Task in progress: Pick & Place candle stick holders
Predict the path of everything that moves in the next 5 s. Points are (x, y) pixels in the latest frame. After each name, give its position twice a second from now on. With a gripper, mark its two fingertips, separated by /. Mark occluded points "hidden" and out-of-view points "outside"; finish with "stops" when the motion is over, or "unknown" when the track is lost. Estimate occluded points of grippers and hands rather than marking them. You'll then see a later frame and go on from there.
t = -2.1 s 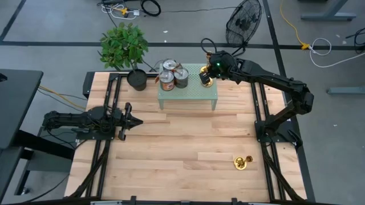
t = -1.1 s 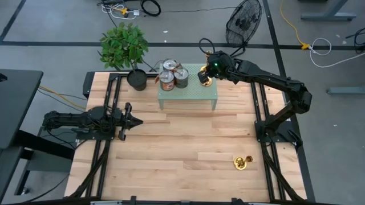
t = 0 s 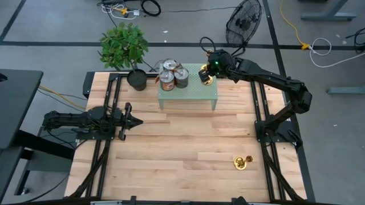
robot's right gripper: (207, 66)/(208, 66) (207, 69)/(208, 68) (206, 69)/(210, 67) (204, 71)/(211, 67) (203, 73)/(211, 68) (212, 75)/(219, 71) (215, 84)/(222, 79) (225, 96)/(231, 89) (227, 107)/(228, 101) (228, 106)/(229, 104) (228, 109)/(228, 109)

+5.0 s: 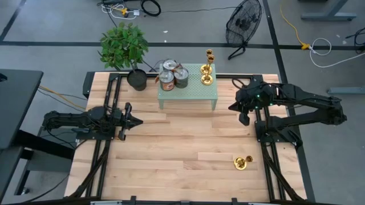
robot's right gripper: (228, 109)/(228, 109) (230, 119)/(230, 119) (245, 131)/(245, 131) (255, 134)/(255, 134) (259, 138)/(259, 138) (257, 141)/(257, 141) (255, 142)/(255, 142) (255, 145)/(255, 145) (253, 145)/(253, 145) (250, 147)/(250, 147) (249, 146)/(249, 146)

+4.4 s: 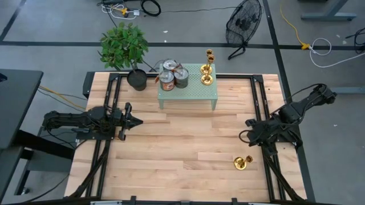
robot's right gripper: (250, 147)/(250, 147) (249, 146)/(249, 146) (249, 146)/(249, 146) (250, 146)/(249, 145) (252, 150)/(247, 143) (253, 153)/(246, 145) stops

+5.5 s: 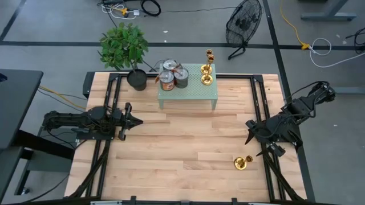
robot's right gripper: (257, 157)/(246, 146) (260, 162)/(249, 152) (260, 168)/(248, 158) (257, 168)/(245, 158) (253, 167)/(243, 157) (252, 167)/(242, 157) (250, 166)/(243, 158) (249, 166)/(243, 160) (249, 165)/(244, 160) (249, 167)/(244, 161) (249, 159)/(244, 154)

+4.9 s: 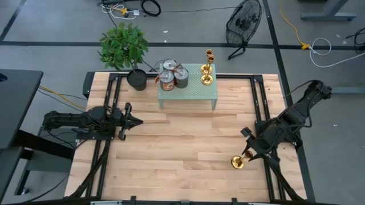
gold candlestick holder: (241, 160) (239, 148) (236, 137) (227, 124) (219, 112) (212, 105) (212, 96) (212, 91) (212, 88) stops
robot's right gripper: (249, 162)/(244, 156) (246, 149)/(241, 143) (242, 141)/(238, 135) (228, 124)/(226, 118) (215, 109)/(216, 104) (209, 100)/(210, 95) (210, 91)/(212, 86) (210, 85)/(212, 80) (211, 81)/(213, 76) (204, 80)/(207, 77) (202, 82)/(204, 77)

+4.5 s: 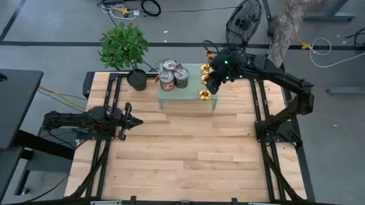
robot's right gripper: (204, 80)/(207, 77) (202, 82)/(204, 77) (211, 77)/(214, 73) (210, 80)/(214, 76) (207, 79)/(211, 76) (205, 77)/(210, 74) stops

